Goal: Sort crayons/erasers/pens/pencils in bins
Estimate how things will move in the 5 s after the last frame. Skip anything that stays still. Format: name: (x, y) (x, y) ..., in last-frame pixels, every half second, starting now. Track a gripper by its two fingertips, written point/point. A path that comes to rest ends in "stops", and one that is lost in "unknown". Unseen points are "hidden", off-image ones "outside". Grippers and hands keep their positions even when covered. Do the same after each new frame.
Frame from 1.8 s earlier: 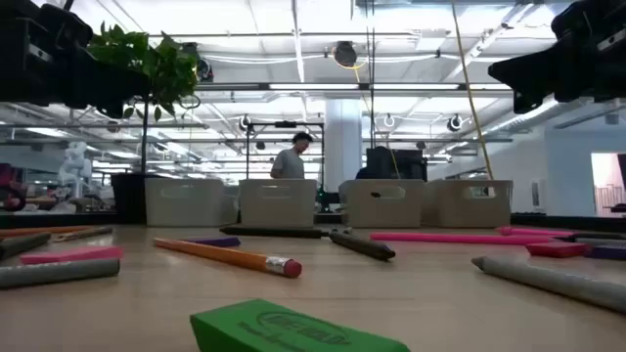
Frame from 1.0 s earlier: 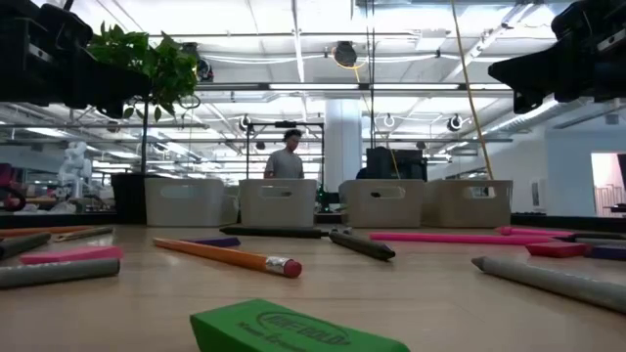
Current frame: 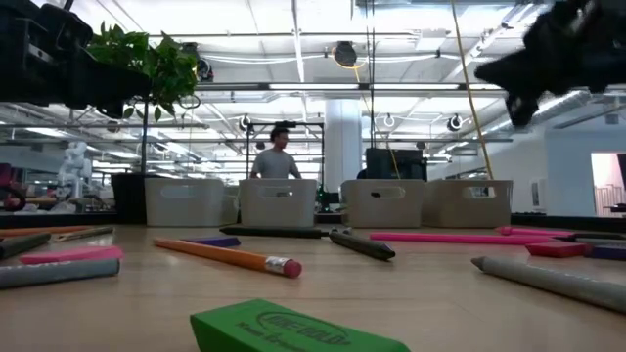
pink pencil: (462, 238) (462, 238) (462, 238) (462, 238) (462, 238) (463, 238) (480, 239) (491, 240) (471, 236) (426, 178) (348, 113)
black crayon: (599, 238) (599, 238) (599, 238) (599, 238) (599, 238) (599, 238) (613, 238) (622, 238) hidden hidden hidden
robot's right gripper: (476, 69)/(475, 71) (411, 45)/(411, 46) (402, 65)/(401, 68) (479, 218)/(472, 214) (458, 214)/(453, 212) (464, 244)/(462, 243) (525, 263)/(525, 263) (520, 256)/(519, 256) (472, 240)/(472, 240) (426, 189)/(427, 190) (347, 115)/(348, 116)

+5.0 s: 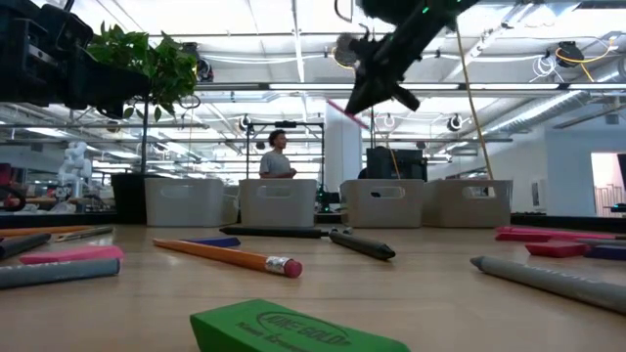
pink pencil: (348, 113) (370, 178) hidden hidden hidden hidden hidden hidden hidden hidden hidden
pink pencil: (551, 233) (551, 233) (551, 233) (551, 233) (551, 233) (551, 233) (551, 233) (551, 233) (552, 233) (532, 207) (454, 155)
robot's right gripper: (347, 115)/(348, 116) (370, 179)/(371, 179) (376, 195)/(382, 196) (354, 100)/(361, 104) (481, 111)/(492, 117) (574, 180)/(586, 181) (587, 210)/(605, 210) (619, 249)/outside outside (588, 225)/(590, 225) (441, 126)/(443, 127)

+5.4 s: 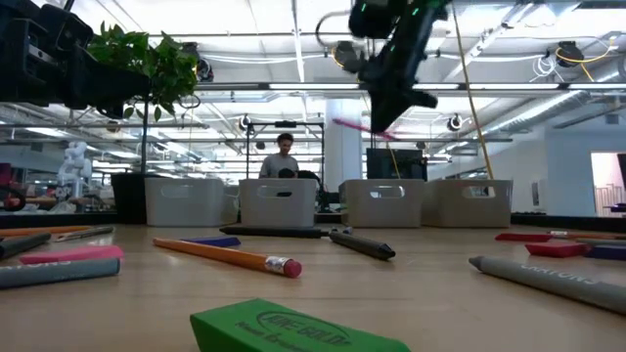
orange pencil: (599, 236) (599, 236) (599, 236) (599, 236) (599, 236) (599, 236) (594, 228) (541, 180) (393, 125) (381, 175) hidden
robot's left gripper: (151, 83)/(148, 81) (151, 83)/(148, 81) (151, 83)/(148, 81) (151, 83)/(148, 81) (151, 83)/(148, 81) (151, 83)/(148, 81) (151, 83)/(148, 81) (151, 83)/(148, 80) (148, 35)/(144, 29) (150, 30)/(147, 24) (161, 54)/(159, 48)
robot's right gripper: (376, 136)/(378, 136) (392, 187)/(393, 186) (398, 207)/(404, 207) (426, 111)/(436, 114) outside outside outside (534, 166)/(536, 167) (375, 122)/(377, 122) (374, 175)/(375, 176) (371, 180)/(372, 180)

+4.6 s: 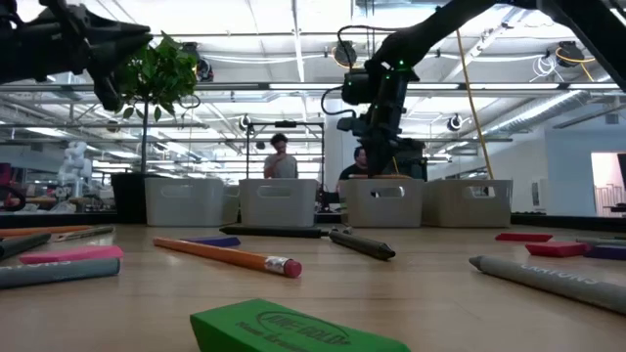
black crayon: (361, 245) (361, 245) (361, 245) (361, 245) (361, 245) (361, 245) (361, 245) (366, 245) (380, 164) (419, 125) hidden
robot's left gripper: (153, 36)/(150, 29) (164, 53)/(163, 47) (185, 30)/(184, 25) (181, 54)/(182, 47) (173, 29)/(169, 18) outside outside outside (143, 18)/(136, 1) (156, 58)/(153, 45) (206, 45)/(206, 33)
robot's right gripper: (372, 177)/(374, 177) (368, 185)/(370, 185) (372, 202)/(374, 203) (351, 138)/(361, 141) (304, 63)/(315, 75) (341, 176)/(366, 180) (341, 241)/(366, 241) (375, 262)/(381, 262) (364, 158)/(368, 159) (420, 116)/(423, 116) (458, 183)/(461, 182)

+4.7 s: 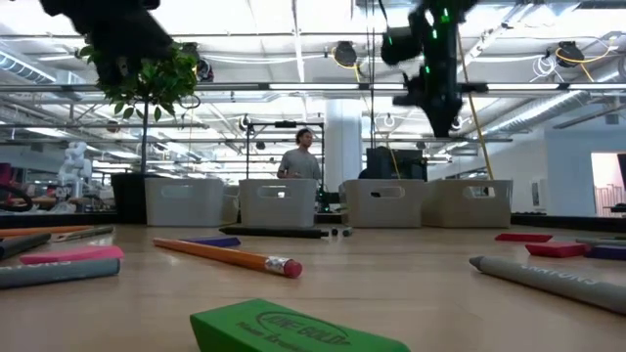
black crayon: hidden hidden hidden hidden hidden hidden hidden (604, 197) (533, 151) (466, 149) hidden
robot's left gripper: (176, 55)/(175, 43) (211, 45)/(211, 34) (217, 34)/(217, 23) (218, 35)/(217, 26) (217, 33)/(216, 23) (212, 26)/(212, 13) (215, 24)/(215, 11) (219, 9)/outside (227, 29)/(228, 19) (228, 55)/(228, 46) (221, 50)/(221, 42)
robot's right gripper: (441, 139)/(443, 139) (464, 202)/(467, 202) (442, 191)/(452, 191) (402, 77)/(411, 88) (593, 68)/(595, 78) outside outside outside (556, 136)/(560, 138) (451, 150)/(454, 150) (463, 195)/(466, 194)

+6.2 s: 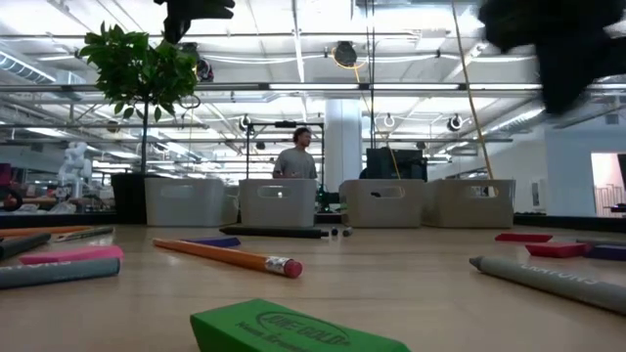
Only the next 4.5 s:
dark crayon: hidden hidden hidden hidden hidden (558, 145) (452, 127) (455, 173) hidden hidden
robot's left gripper: (233, 16)/(235, 7) (228, 16)/(228, 6) (226, 3)/outside outside outside (212, 6)/outside (220, 15)/(221, 4) (250, 12)/(253, 1) (255, 23)/(257, 13) (255, 26)/(255, 16)
robot's right gripper: (548, 116)/(561, 123) outside outside outside outside (490, 102)/(494, 105) (448, 125)/(450, 126) (450, 182)/(452, 182) (446, 200)/(452, 200) (406, 111)/(413, 117)

